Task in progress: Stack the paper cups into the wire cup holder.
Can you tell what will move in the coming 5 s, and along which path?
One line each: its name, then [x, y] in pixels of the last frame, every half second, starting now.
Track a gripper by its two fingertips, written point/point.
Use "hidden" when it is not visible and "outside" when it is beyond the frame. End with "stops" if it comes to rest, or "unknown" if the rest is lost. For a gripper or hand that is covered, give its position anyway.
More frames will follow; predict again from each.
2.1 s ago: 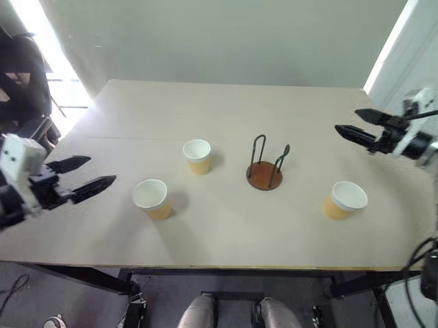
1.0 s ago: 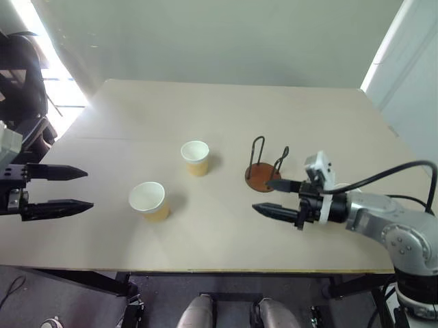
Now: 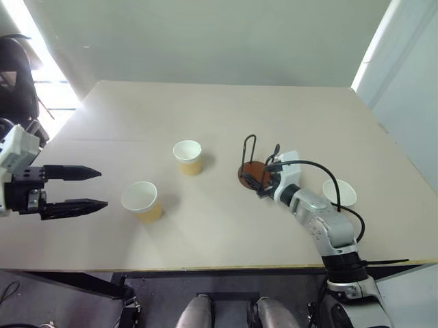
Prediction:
wire cup holder with wooden base: [257, 165] [251, 179] [242, 196] [233, 214] [233, 214] [233, 214] [233, 214] [235, 215] stops
left gripper: [102, 174]/[108, 204] [105, 171]/[110, 201] [108, 168]/[113, 197] [111, 164]/[116, 193] [110, 165]/[116, 193] [111, 164]/[117, 192] [121, 154]/[125, 183] [149, 143]/[144, 175] [153, 152]/[150, 184] [157, 161]/[156, 193] [157, 164]/[156, 197]
right gripper: [255, 169]/[242, 174] [248, 184]/[241, 188] [242, 201]/[238, 205] [237, 218]/[235, 222] [240, 212]/[238, 226] [256, 197]/[251, 227] [285, 191]/[278, 220] [304, 174]/[296, 204] [316, 182]/[309, 211] [328, 191]/[323, 218] [327, 198]/[321, 226]

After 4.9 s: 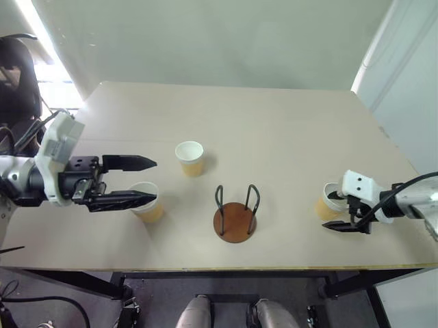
yellow and white paper cup: [336, 201] [337, 201] [335, 202] [277, 154] [247, 165] [240, 181] [236, 190] [233, 200] [231, 211] stops
left gripper: [157, 164]/[157, 197] [155, 166]/[155, 199] [153, 166]/[153, 199] [146, 175]/[146, 207] [145, 180]/[145, 212] [144, 181]/[144, 213] [144, 182]/[144, 214] [143, 181]/[144, 213] [141, 181]/[141, 214] [135, 185]/[133, 218] [133, 190]/[129, 222]
right gripper: [327, 197]/[322, 225] [328, 204]/[318, 230] [324, 212]/[322, 218] [263, 173]/[261, 179] [235, 185]/[233, 189] [232, 200]/[231, 206] [231, 203]/[232, 218] [226, 192]/[235, 226] [237, 175]/[249, 219] [273, 150]/[283, 198] [287, 143]/[300, 197]

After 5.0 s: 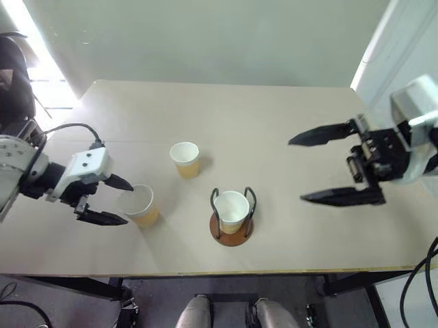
wire cup holder with wooden base: [233, 218] [233, 218] [234, 217] [240, 215] [244, 217] [250, 219] stops
yellow and white paper cup: [232, 212] [232, 212] [233, 210] [240, 208] [244, 211] [250, 213] stops
yellow and white paper cup: [139, 205] [139, 205] [140, 204] [166, 142] [208, 141] [246, 156] [248, 169] [253, 180] [250, 179] [255, 197] [255, 207]
yellow and white paper cup: [186, 160] [186, 160] [188, 159] [194, 157] [199, 159] [203, 159] stops
left gripper: [133, 190]/[129, 222] [144, 202]/[136, 233] [142, 207]/[138, 228] [172, 157]/[175, 163] [210, 158]/[210, 165] [244, 174]/[242, 180] [244, 187]/[240, 194] [247, 194]/[242, 200] [244, 193]/[240, 200] [250, 193]/[234, 200] [237, 182]/[219, 194]
right gripper: [287, 143]/[300, 197] [272, 156]/[275, 208] [267, 155]/[268, 206] [276, 153]/[276, 204] [293, 159]/[290, 210] [312, 168]/[305, 219] [338, 171]/[324, 221] [341, 170]/[322, 220] [342, 165]/[322, 215] [337, 168]/[318, 219] [332, 167]/[314, 219]

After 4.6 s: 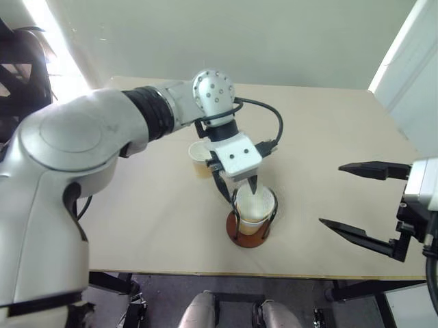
yellow and white paper cup: [203, 159] [203, 160] [203, 161] [203, 162] [203, 161] [201, 161] [226, 131] [265, 145] [251, 178] [252, 182] [254, 184]
left gripper: [254, 194]/[231, 204] [233, 179]/[216, 191] [213, 164]/[201, 179] [200, 159]/[190, 177] [201, 169]/[191, 185] [198, 173]/[196, 177] [226, 146]/[225, 150] [259, 163]/[256, 169] [242, 194]/[238, 200] [243, 196]/[238, 202] [245, 197]/[240, 203]
right gripper: [337, 168]/[318, 219] [330, 167]/[313, 219] [323, 165]/[308, 218] [317, 165]/[303, 218] [316, 168]/[302, 220] [319, 169]/[304, 221] [329, 168]/[314, 220] [338, 162]/[319, 215] [338, 161]/[317, 213] [336, 162]/[313, 215] [335, 163]/[312, 215]

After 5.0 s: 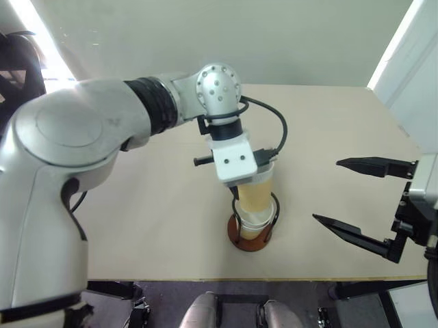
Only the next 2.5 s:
wire cup holder with wooden base: [253, 223] [249, 223] [245, 223] [241, 224] [236, 223] [231, 221]
yellow and white paper cup: [254, 218] [249, 218] [245, 219] [241, 219] [235, 218] [230, 217]
yellow and white paper cup: [255, 213] [250, 213] [245, 214] [241, 214] [236, 213] [231, 212]
yellow and white paper cup: [254, 184] [250, 194] [246, 204] [242, 209] [236, 208] [231, 206]
left gripper: [245, 197]/[240, 203] [208, 168]/[205, 184] [171, 138]/[171, 165] [126, 159]/[137, 181] [96, 169]/[118, 180] [65, 180]/[100, 180]
right gripper: [335, 163]/[312, 215] [321, 154]/[300, 196] [307, 145]/[287, 178] [300, 148]/[281, 168] [312, 149]/[291, 160] [324, 150]/[301, 153]

